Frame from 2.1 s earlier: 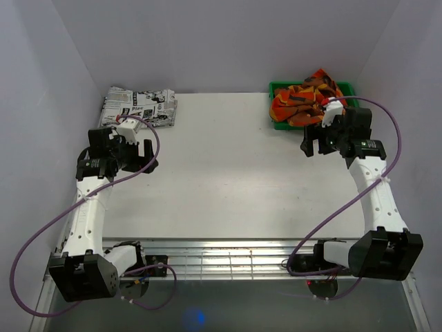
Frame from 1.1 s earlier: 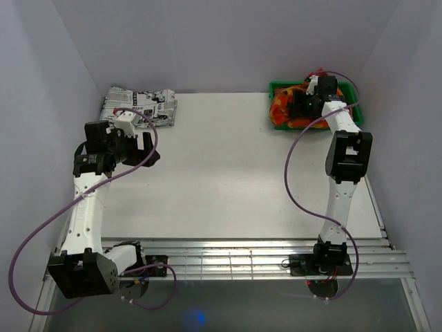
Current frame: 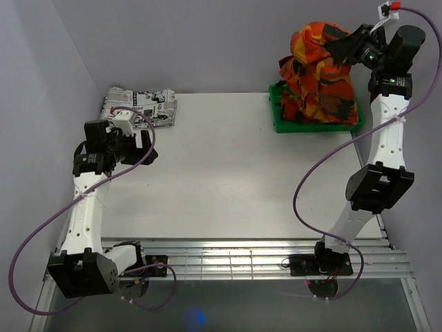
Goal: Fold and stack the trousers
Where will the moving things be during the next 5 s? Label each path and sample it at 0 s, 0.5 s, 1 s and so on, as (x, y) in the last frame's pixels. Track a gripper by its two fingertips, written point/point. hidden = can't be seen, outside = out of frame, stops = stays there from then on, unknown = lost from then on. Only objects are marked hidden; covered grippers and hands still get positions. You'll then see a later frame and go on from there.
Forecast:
orange camouflage trousers: (319, 77) (286, 84) (235, 162) (222, 176) (222, 176) (222, 176) (223, 175) (227, 166) (210, 155) (183, 161) (182, 166)
robot's left gripper: (136, 152)/(157, 154) (137, 137)/(156, 136) (131, 135)/(148, 133) (145, 140)/(161, 144) (172, 128)/(187, 134) (215, 139)/(228, 150) (216, 134)/(228, 145) (221, 132)/(221, 132) (125, 69)/(125, 69) (110, 141)/(126, 138) (132, 140)/(142, 146)
robot's right gripper: (327, 44)/(328, 44) (279, 57)/(281, 56) (209, 165)/(222, 153) (291, 135)/(311, 132) (291, 155)/(310, 159) (288, 147)/(306, 153) (293, 143)/(293, 143) (298, 107)/(298, 107) (243, 91)/(243, 91) (164, 134)/(164, 134) (164, 136)/(164, 135)

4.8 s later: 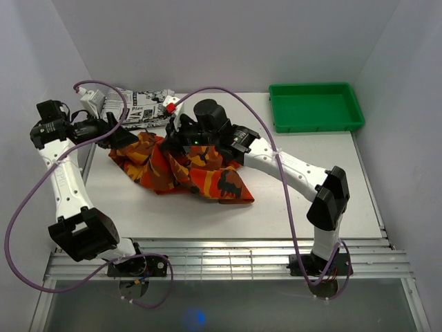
orange camouflage trousers: (182, 166) (183, 166) (184, 166) (184, 166) (182, 166) (181, 166) (196, 160) (206, 163) (197, 169) stops
robot's left gripper: (126, 134)/(138, 137) (146, 144)/(156, 151) (158, 137)/(165, 142) (146, 135)/(146, 135) (128, 143)/(128, 143) (113, 140)/(113, 140) (86, 140)/(86, 140) (97, 160)/(112, 165) (108, 167)/(120, 169) (104, 180)/(120, 180) (107, 163)/(107, 163)
robot's right gripper: (160, 145)/(160, 145) (164, 126)/(164, 126) (161, 131)/(161, 131) (207, 115)/(221, 106) (236, 155)/(248, 142) (252, 159)/(252, 159) (293, 160)/(293, 160) (289, 151)/(297, 134) (243, 177)/(247, 159) (255, 190)/(256, 183) (254, 164)/(255, 163)

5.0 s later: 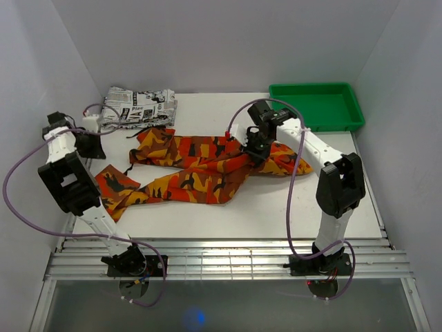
orange camouflage trousers: (195, 170) (209, 172) (215, 170) (215, 170) (215, 170) (215, 167) (225, 162) (233, 166) (233, 166) (238, 165) (238, 165)
robot's left gripper: (105, 157)/(105, 157) (82, 137)/(98, 143) (117, 169)/(128, 171) (119, 164)/(128, 166) (127, 167)/(127, 167) (121, 127)/(121, 127) (136, 113)/(136, 113) (168, 145)/(168, 145) (170, 142)/(170, 144) (155, 115)/(169, 140) (215, 147)/(224, 173)
robot's right gripper: (256, 162)/(256, 161) (270, 176)/(274, 159) (212, 190)/(213, 176) (200, 190)/(201, 182) (196, 191)/(198, 175) (200, 186)/(200, 186) (226, 153)/(231, 137) (202, 143)/(203, 122) (175, 167)/(175, 166) (210, 139)/(210, 139) (208, 131)/(208, 131)

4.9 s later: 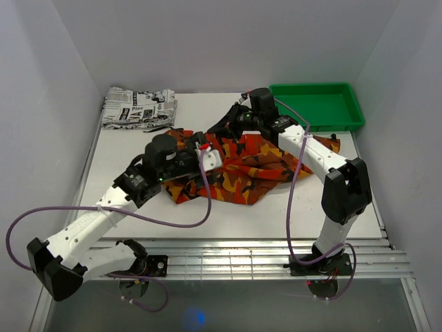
robot's left gripper: (212, 144)/(220, 171) (206, 138)/(220, 159) (209, 143)/(209, 144) (202, 142)/(213, 156) (206, 144)/(217, 157) (186, 137)/(186, 137) (169, 140)/(169, 140) (172, 142)/(172, 142) (174, 143)/(174, 143) (176, 146)/(176, 146) (186, 156)/(186, 156)
robot's right gripper: (208, 132)/(208, 132) (212, 137)/(213, 137) (215, 140)/(215, 140) (216, 136)/(216, 136) (214, 134)/(214, 134) (220, 117)/(226, 132) (208, 121)/(212, 107) (174, 152)/(173, 124) (174, 152)/(171, 130) (188, 142)/(185, 112) (184, 150)/(176, 134)

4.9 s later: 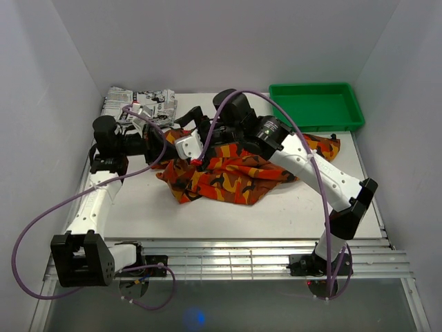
robot's left gripper: (183, 154)/(183, 154) (163, 135)/(166, 146) (153, 147)/(165, 166) (192, 149)/(201, 167) (209, 144)/(223, 160) (204, 143)/(208, 147) (197, 139)/(215, 153) (201, 140)/(221, 151) (206, 143)/(209, 144) (184, 152)/(184, 152) (125, 158)/(125, 158)
robot's right gripper: (184, 152)/(174, 124) (184, 131)/(184, 130) (209, 119)/(209, 119) (195, 138)/(195, 138) (193, 139)/(193, 139) (196, 144)/(196, 144) (198, 143)/(198, 143) (199, 142)/(199, 142) (200, 141)/(200, 141) (203, 129)/(219, 145) (268, 131)/(287, 127)

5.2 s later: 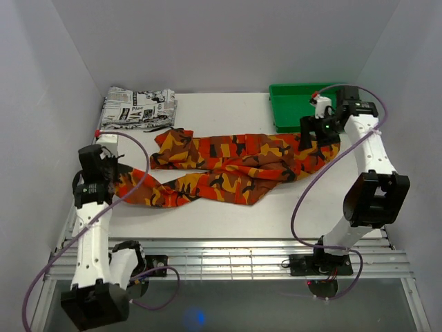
orange camouflage trousers: (224, 169) (220, 172) (215, 174) (212, 175) (211, 176) (206, 174) (203, 180) (198, 182) (196, 183) (198, 191) (191, 192)
robot's left gripper: (107, 169)/(107, 169) (97, 202)/(108, 202) (126, 157)/(141, 166) (174, 148)/(188, 158) (173, 150)/(173, 150) (98, 152)/(110, 152) (149, 131)/(163, 142) (265, 181)/(267, 200) (267, 198)/(267, 200) (256, 162)/(256, 162) (227, 169)/(227, 169)
robot's right gripper: (299, 150)/(317, 147) (317, 177)/(333, 174) (307, 178)/(318, 177) (316, 161)/(316, 161) (290, 163)/(301, 162) (288, 171)/(300, 169) (309, 165)/(322, 163) (304, 173)/(314, 176) (304, 171)/(305, 171) (314, 145)/(314, 145) (302, 149)/(314, 148)

